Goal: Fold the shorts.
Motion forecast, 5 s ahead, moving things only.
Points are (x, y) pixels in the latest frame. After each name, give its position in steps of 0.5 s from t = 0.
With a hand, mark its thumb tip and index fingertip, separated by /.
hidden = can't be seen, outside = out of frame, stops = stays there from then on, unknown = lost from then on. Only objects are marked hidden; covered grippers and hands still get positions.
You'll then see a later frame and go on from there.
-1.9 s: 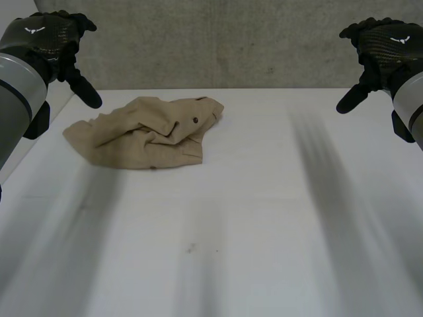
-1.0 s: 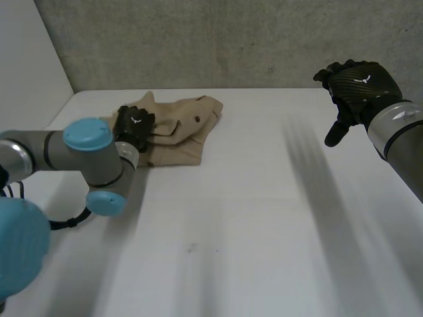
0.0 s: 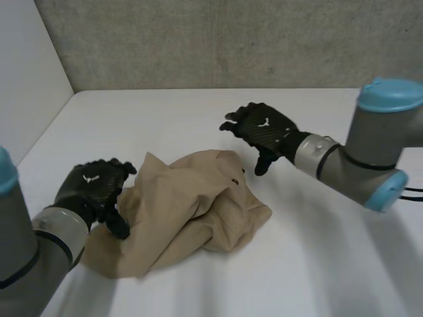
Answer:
khaki shorts: (179, 213) (193, 142) (202, 114) (206, 153) (206, 166) (206, 167) (207, 166) (204, 168) (203, 163) (195, 89) (202, 117)
left hand: (124, 234)/(134, 171) (120, 120)/(121, 84) (126, 92)/(124, 70) (147, 193)/(152, 166) (125, 192)/(131, 157) (123, 210)/(132, 179) (119, 208)/(125, 192) (103, 178)/(108, 164) (103, 155)/(105, 143) (101, 96)/(99, 79) (110, 155)/(113, 130)
right hand: (258, 172)/(221, 128) (273, 82)/(255, 53) (281, 74)/(271, 52) (279, 187)/(261, 162) (298, 195)/(285, 149) (295, 204)/(285, 174) (300, 192)/(294, 177) (311, 160)/(305, 148) (310, 145)/(304, 134) (304, 99)/(297, 85) (303, 153)/(294, 136)

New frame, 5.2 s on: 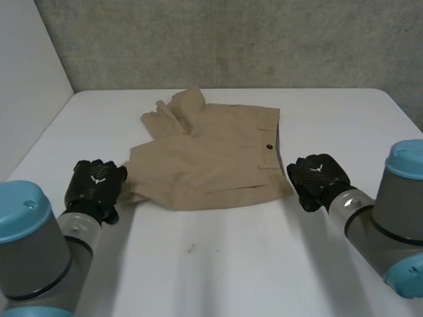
khaki shorts: (210, 155) (205, 156) (205, 156) (205, 156) (206, 157) (206, 157) (206, 157) (207, 158) (208, 162) (211, 171) (215, 192)
left hand: (118, 210)/(124, 181) (117, 179)/(126, 131) (115, 203)/(124, 153) (115, 209)/(124, 159) (123, 207)/(133, 171) (124, 191)/(132, 160) (124, 200)/(133, 169) (125, 208)/(135, 180) (128, 203)/(133, 188) (117, 221)/(124, 205) (136, 208)/(145, 190)
right hand: (303, 202)/(293, 183) (282, 200)/(270, 167) (280, 198)/(273, 176) (284, 190)/(278, 179) (294, 202)/(285, 184) (286, 196)/(274, 167) (283, 197)/(273, 177) (288, 190)/(281, 180) (291, 199)/(284, 190) (304, 207)/(296, 197) (317, 225)/(307, 215)

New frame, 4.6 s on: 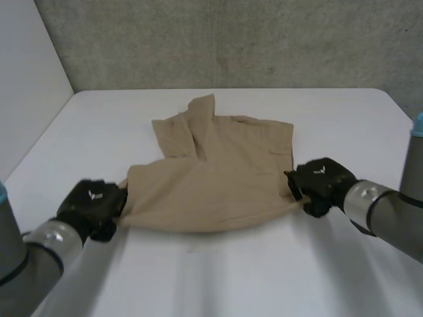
khaki shorts: (211, 172) (215, 196) (219, 221) (221, 234) (220, 233) (219, 231) (218, 231) (216, 229) (217, 220) (217, 213) (217, 198)
left hand: (115, 225)/(122, 208) (141, 204)/(151, 185) (167, 183)/(179, 162) (173, 174)/(186, 152) (149, 181)/(162, 161) (129, 189)/(141, 168) (121, 195)/(136, 169) (118, 205)/(130, 186) (127, 275)/(150, 236) (131, 314)/(153, 276) (131, 242)/(140, 223)
right hand: (307, 209)/(298, 198) (319, 230)/(309, 219) (332, 250)/(320, 239) (337, 263)/(324, 252) (331, 264)/(318, 255) (326, 264)/(313, 256) (327, 265)/(314, 258) (325, 259)/(313, 252) (319, 226)/(311, 216) (316, 208)/(310, 195) (319, 190)/(314, 177)

